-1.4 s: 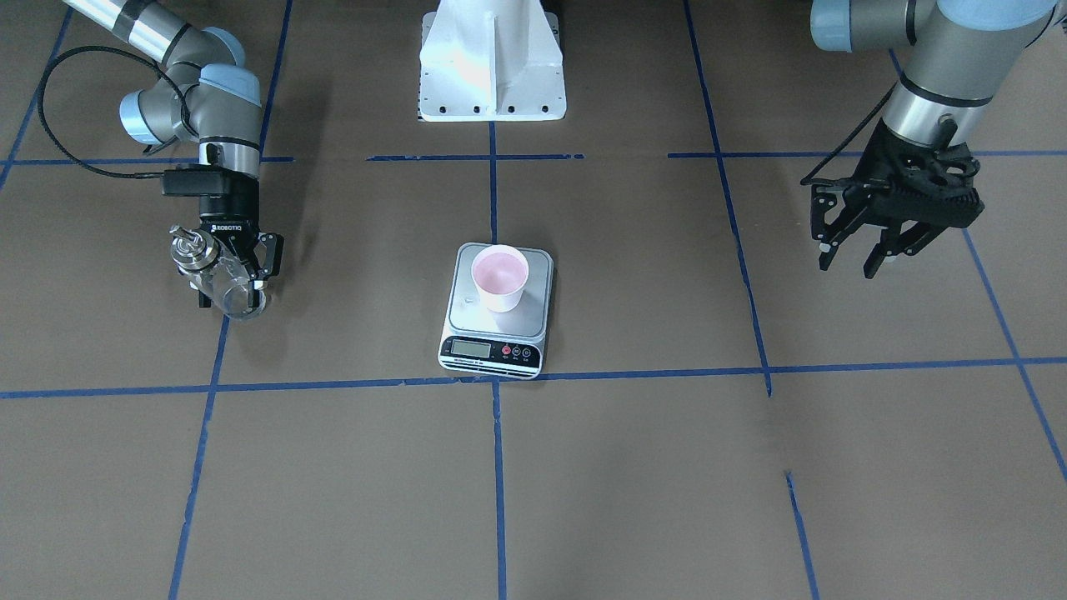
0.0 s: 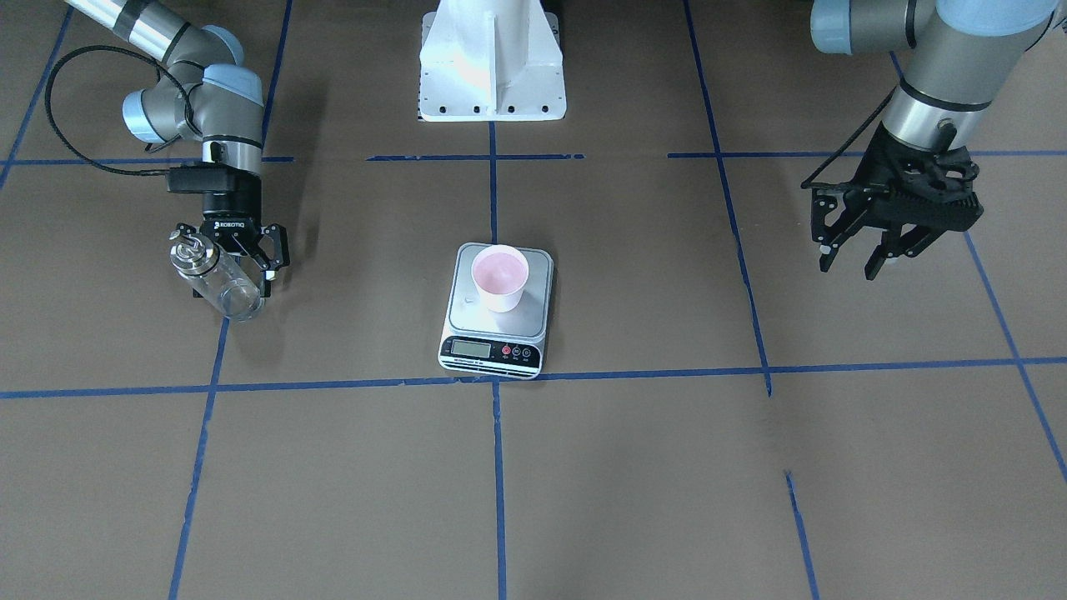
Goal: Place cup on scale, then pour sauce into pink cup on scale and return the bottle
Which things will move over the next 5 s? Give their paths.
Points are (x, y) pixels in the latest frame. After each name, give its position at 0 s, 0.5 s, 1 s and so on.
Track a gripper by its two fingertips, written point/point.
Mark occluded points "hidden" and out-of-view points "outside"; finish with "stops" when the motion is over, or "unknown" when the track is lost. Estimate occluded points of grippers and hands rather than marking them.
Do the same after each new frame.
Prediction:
robot's left gripper: (867, 275)/(825, 267) (866, 274)/(824, 267) (867, 274)/(825, 266) (870, 275)/(827, 268) (908, 279)/(866, 270) (1025, 301)/(980, 290) outside outside outside outside outside
robot's right gripper: (262, 299)/(201, 299) (263, 280)/(203, 282) (259, 253)/(198, 256) (219, 221)/(157, 228) (161, 231)/(98, 240) (17, 260)/outside outside outside outside outside outside

